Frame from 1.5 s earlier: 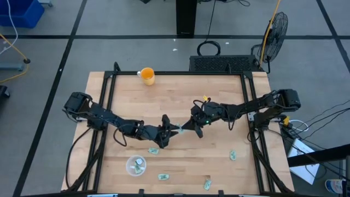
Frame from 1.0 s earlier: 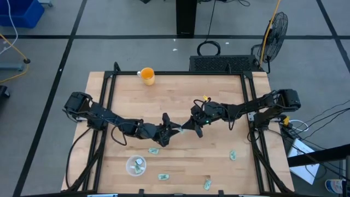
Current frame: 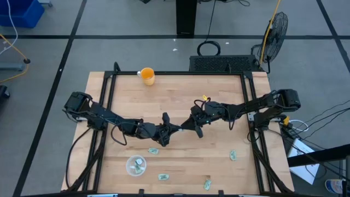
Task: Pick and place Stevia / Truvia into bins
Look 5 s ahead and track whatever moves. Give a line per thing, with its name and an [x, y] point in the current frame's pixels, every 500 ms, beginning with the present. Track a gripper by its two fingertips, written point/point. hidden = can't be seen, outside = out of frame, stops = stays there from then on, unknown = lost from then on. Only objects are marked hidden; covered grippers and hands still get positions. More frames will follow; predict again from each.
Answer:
green sweetener packet: [180, 129] [166, 140] [151, 151] [137, 162] stops
robot's left gripper: [181, 128]/[181, 128] [170, 129]/[170, 129] [148, 160]/[147, 160] [134, 162]/[134, 163] [135, 160]/[135, 163] [142, 149]/[142, 151] [161, 128]/[161, 130] [167, 124]/[167, 125] [170, 124]/[170, 125] stops
robot's right gripper: [181, 128]/[181, 126] [181, 127]/[181, 123] [183, 129]/[183, 125] [184, 129]/[183, 125] [184, 129]/[183, 125] [186, 129]/[185, 125] [193, 135]/[193, 132] [218, 145]/[220, 142] [230, 154]/[231, 150] stops

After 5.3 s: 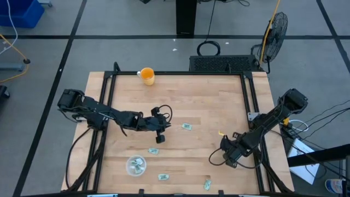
green sweetener packet: hidden hidden [186, 134] [181, 116] [179, 113] [178, 112] [178, 112] [177, 112] hidden hidden hidden
robot's left gripper: [171, 124]/[171, 125] [171, 124]/[171, 125] [171, 123]/[171, 125] [177, 121]/[177, 122] [173, 114]/[175, 118] [175, 107]/[178, 114] [175, 108]/[178, 113] [177, 111]/[177, 112] [172, 119]/[172, 120] [142, 156]/[142, 156] [138, 167]/[138, 169]
robot's right gripper: [229, 152]/[229, 152] [208, 158]/[208, 158] [186, 127]/[186, 127] [181, 112]/[181, 112] [179, 111]/[180, 110] [178, 109]/[178, 109] [176, 113]/[176, 113] [176, 112]/[176, 112] [175, 117]/[177, 111] stops

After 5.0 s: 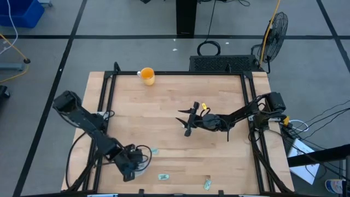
green sweetener packet: [187, 126] [187, 126] [187, 126] [187, 126] [187, 126] [187, 126] [187, 127] [185, 127] [183, 137] stops
robot's left gripper: [138, 167]/[138, 169] [143, 161]/[143, 163] [159, 134]/[159, 136] [161, 128]/[161, 130] [161, 126]/[161, 129] [161, 126]/[161, 129] [161, 126]/[161, 129] [161, 126]/[162, 129] [172, 130]/[172, 135] [180, 132]/[179, 140] [181, 133]/[179, 139]
robot's right gripper: [176, 117]/[178, 111] [178, 118]/[179, 112] [187, 127]/[189, 121] [190, 130]/[190, 125] [188, 130]/[189, 126] [188, 130]/[188, 125] [189, 128]/[189, 127] [185, 128]/[185, 128] [184, 139]/[184, 139] [182, 136]/[182, 136] [181, 137]/[181, 137]

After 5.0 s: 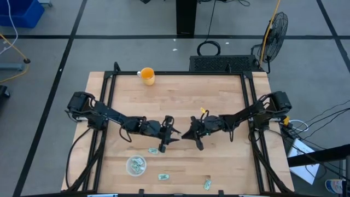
green sweetener packet: [182, 136] [180, 133] [168, 141] [154, 151] [140, 161] hidden hidden [138, 164] stops
robot's left gripper: [181, 133]/[179, 139] [180, 133]/[180, 134] [178, 134]/[178, 134] [146, 155]/[146, 156] [139, 161]/[139, 162] [141, 159]/[141, 162] [150, 159]/[150, 164] [161, 145]/[160, 150] [164, 136]/[164, 141] stops
robot's right gripper: [181, 137]/[181, 137] [180, 135]/[180, 134] [179, 131]/[180, 126] [183, 132]/[183, 127] [182, 133]/[183, 127] [183, 135]/[183, 130] [191, 155]/[188, 150] [209, 180]/[206, 174] [206, 185]/[202, 179] [208, 187]/[205, 181] [198, 172]/[196, 167]

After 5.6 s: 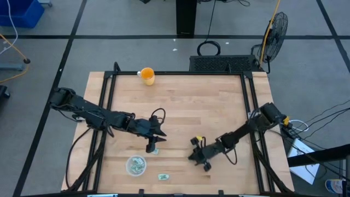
green sweetener packet: hidden hidden hidden hidden hidden hidden hidden [179, 135] [176, 138] [169, 149] [152, 157]
robot's left gripper: [166, 136]/[166, 140] [168, 131]/[168, 136] [176, 130]/[177, 133] [175, 132]/[175, 135] [174, 135]/[174, 139] [175, 133]/[175, 137] [175, 133]/[175, 135] [175, 134]/[175, 134] [173, 138]/[173, 138] [169, 150]/[169, 150] [147, 157]/[147, 158]
robot's right gripper: [188, 159]/[188, 158] [177, 141]/[177, 141] [176, 135]/[176, 135] [175, 135]/[175, 135] [175, 136]/[175, 136] [175, 136]/[175, 136] [175, 136]/[175, 135] [175, 138]/[175, 133] [183, 139]/[182, 132] stops

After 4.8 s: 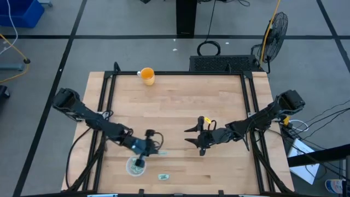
green sweetener packet: [162, 153] [138, 163] [137, 163] [137, 165] hidden [137, 165] stops
green sweetener packet: hidden [154, 150] [154, 150] [154, 150] [154, 150] hidden hidden hidden hidden hidden [139, 164]
robot's left gripper: [159, 153]/[159, 153] [132, 165]/[132, 166] [130, 163]/[131, 165] [140, 161]/[140, 164] [154, 151]/[154, 154] [157, 148]/[156, 154] [157, 148]/[157, 149] [149, 154]/[149, 154] [138, 164]/[138, 165] [142, 160]/[142, 165] [150, 156]/[150, 161]
robot's right gripper: [185, 139]/[185, 131] [185, 138]/[185, 131] [185, 138]/[185, 131] [185, 147]/[183, 139] [183, 149]/[181, 141] [184, 149]/[181, 141] [184, 149]/[182, 141] [184, 149]/[182, 142] [184, 149]/[182, 142] [172, 172]/[169, 165] [171, 182]/[167, 175]

